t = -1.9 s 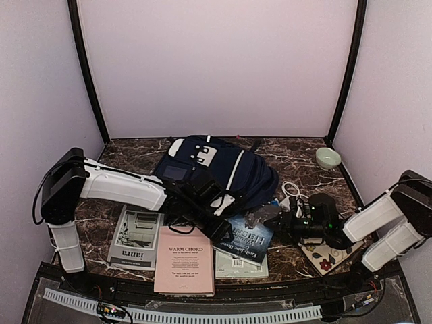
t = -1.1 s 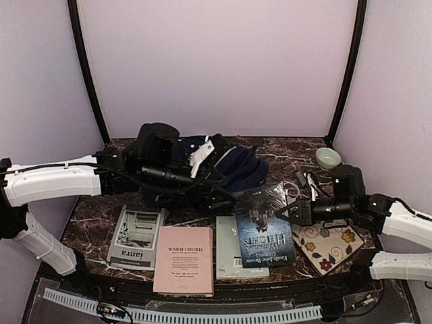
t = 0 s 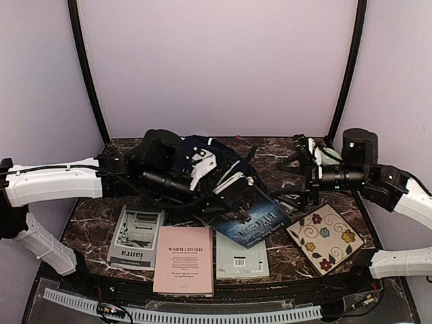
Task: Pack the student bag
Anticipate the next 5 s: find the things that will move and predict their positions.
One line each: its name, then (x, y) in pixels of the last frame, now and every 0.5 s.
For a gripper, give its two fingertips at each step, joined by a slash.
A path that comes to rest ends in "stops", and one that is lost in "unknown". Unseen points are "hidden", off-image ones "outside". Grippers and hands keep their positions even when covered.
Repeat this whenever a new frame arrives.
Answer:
navy backpack: (203, 182) (203, 183) (203, 183) (203, 183) (203, 183) (202, 183) (199, 184) (197, 170) (196, 186) stops
blue Wuthering Heights book: (244, 213) (253, 163) (264, 175) (298, 181) (308, 188) (308, 190) (306, 189) (288, 178) (300, 181) stops
left gripper: (222, 213)/(227, 208) (220, 167)/(223, 162) (232, 175)/(235, 171) (237, 184)/(243, 178) (237, 201)/(249, 195) (231, 201)/(239, 198) (223, 203)/(231, 200) (220, 164)/(225, 160) (218, 213)/(228, 208) (213, 209)/(222, 205) (207, 200)/(216, 197)
right gripper: (277, 166)/(271, 194) (287, 183)/(301, 206) (288, 178)/(292, 183) (312, 176)/(315, 181) (317, 180)/(321, 184) (315, 181)/(318, 185) (313, 181)/(317, 185) (301, 169)/(304, 173) (310, 172)/(314, 176) stops

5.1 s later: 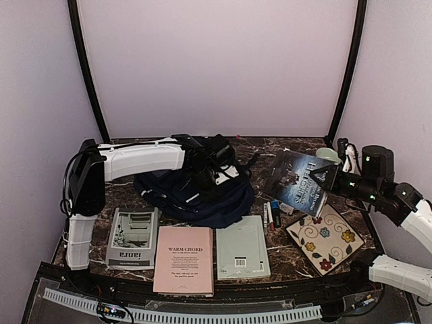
navy backpack: (194, 186) (203, 183) (213, 181) (221, 181) (220, 184) stops
blue Wuthering Heights book: (300, 182) (276, 174) (246, 168) (222, 167) (221, 178) (221, 178) hidden hidden hidden hidden hidden
pink Warm Chord book: (184, 261) (184, 261) (184, 261) (184, 261) (184, 261) (184, 261) (184, 261) (184, 261) (188, 256) (193, 252) (198, 248)
left gripper: (207, 198)/(215, 196) (211, 165)/(216, 161) (213, 155)/(218, 151) (212, 149)/(216, 145) (201, 153)/(205, 149) (197, 162)/(201, 157) (190, 192)/(199, 182) (154, 251)/(161, 245) (162, 253)/(168, 247) (174, 250)/(179, 245) (186, 247)/(190, 243)
right gripper: (310, 173)/(313, 177) (289, 164)/(292, 169) (256, 158)/(259, 163) (236, 152)/(239, 159) (255, 160)/(257, 174) (258, 207)/(257, 222) (234, 223)/(233, 238) (203, 238)/(200, 251) (198, 234)/(197, 244) (194, 228)/(196, 235) (190, 222)/(196, 226)

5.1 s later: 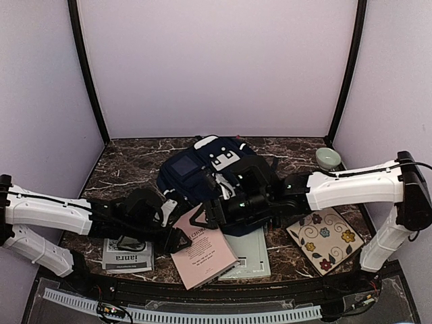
pink Warm Chord book: (198, 247) (198, 247) (200, 241) (205, 231) (223, 219) (225, 220) (226, 206) (231, 180) (245, 172) (269, 163) (293, 166)
left gripper: (187, 247)/(192, 242) (192, 245)/(196, 240) (191, 241)/(196, 237) (190, 231)/(194, 227) (189, 212)/(194, 207) (197, 220)/(201, 215) (197, 207)/(200, 202) (195, 185)/(198, 181) (203, 180)/(207, 176) (214, 184)/(221, 179) (222, 198)/(232, 194)
right gripper: (190, 221)/(196, 225) (218, 230)/(222, 238) (218, 244)/(224, 248) (225, 240)/(230, 244) (255, 231)/(260, 234) (262, 230)/(267, 234) (263, 226)/(269, 230) (267, 211)/(273, 215) (273, 185)/(277, 189) (288, 172)/(292, 176) (306, 174)/(310, 178)

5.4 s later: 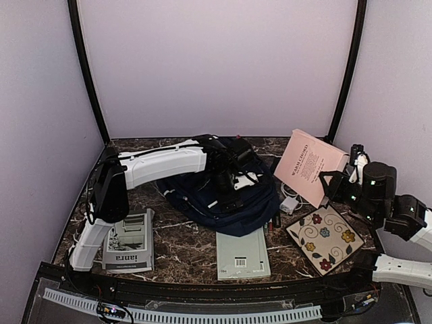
navy backpack: (219, 186) (217, 184) (217, 181) (222, 178) stops
pink Warm Chord book: (311, 167) (310, 166) (289, 177) (256, 169) (240, 161) hidden hidden hidden hidden hidden hidden
pale green notebook: (242, 247) (242, 247) (242, 247) (242, 247) (242, 247) (242, 247) (241, 247) (232, 247) (224, 246) stops
left gripper: (228, 208)/(239, 204) (221, 187)/(231, 183) (217, 158)/(224, 153) (220, 146)/(226, 141) (222, 151)/(229, 145) (220, 165)/(231, 157) (213, 192)/(225, 183) (199, 220)/(209, 214) (185, 248)/(193, 244) (190, 246)/(198, 244) (197, 250)/(203, 247)
right gripper: (319, 175)/(323, 179) (320, 173)/(323, 177) (301, 182)/(305, 186) (264, 172)/(268, 177) (249, 169)/(251, 176) (259, 184)/(260, 196) (263, 208)/(263, 223) (248, 227)/(251, 236) (234, 246)/(239, 250) (234, 241)/(238, 245) (232, 240)/(238, 244)

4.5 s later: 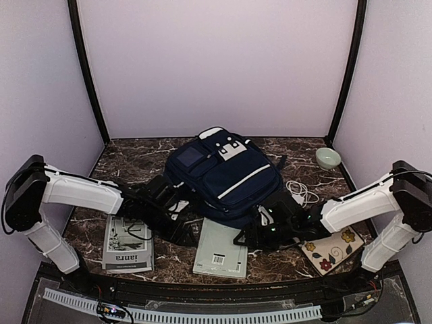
pale green notebook: (223, 246) (222, 246) (213, 252) (209, 261) (212, 264) (201, 259) (196, 243) (209, 227) (212, 222) (214, 220) (219, 209)
left gripper: (190, 246)/(198, 244) (198, 250)/(203, 247) (194, 259)/(200, 255) (191, 271)/(197, 268) (192, 276)/(198, 272) (183, 280)/(189, 276) (186, 273)/(191, 269) (201, 250)/(206, 245) (207, 242)/(212, 238) (209, 240)/(213, 236) (211, 234)/(216, 229)
right gripper: (234, 241)/(238, 245) (232, 240)/(238, 244) (222, 249)/(228, 253) (217, 256)/(223, 260) (217, 260)/(223, 264) (201, 250)/(208, 257) (191, 221)/(198, 233) (203, 197)/(208, 211) (238, 219)/(244, 227) (229, 236)/(234, 242) (229, 224)/(234, 228)

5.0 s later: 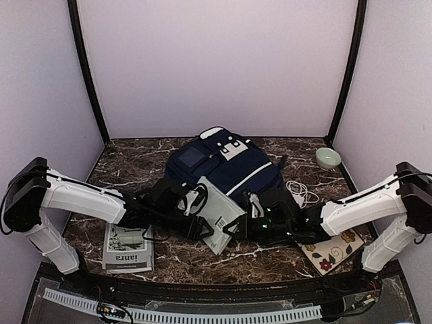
pink Warm Chord book: hidden hidden hidden hidden (231, 165) (230, 160) hidden (226, 158) (225, 159) (222, 160) (220, 159)
pale green notebook: (213, 215) (284, 161) (308, 149) (304, 149) (299, 152) (289, 193) (265, 171) (254, 160) (246, 159) (228, 156) (221, 155)
left gripper: (209, 237)/(214, 232) (229, 209)/(240, 203) (236, 201)/(250, 194) (235, 202)/(248, 196) (230, 158)/(236, 153) (229, 145)/(235, 140) (230, 143)/(236, 138) (230, 141)/(236, 136) (231, 142)/(237, 137) stops
right gripper: (223, 229)/(227, 234) (288, 174)/(292, 179) (313, 160)/(317, 164) (312, 158)/(316, 162) (312, 163)/(317, 167) (307, 199)/(311, 203) (277, 176)/(281, 180) (264, 164)/(268, 168) (257, 162)/(261, 166) (242, 156)/(245, 162) (234, 156)/(236, 161)

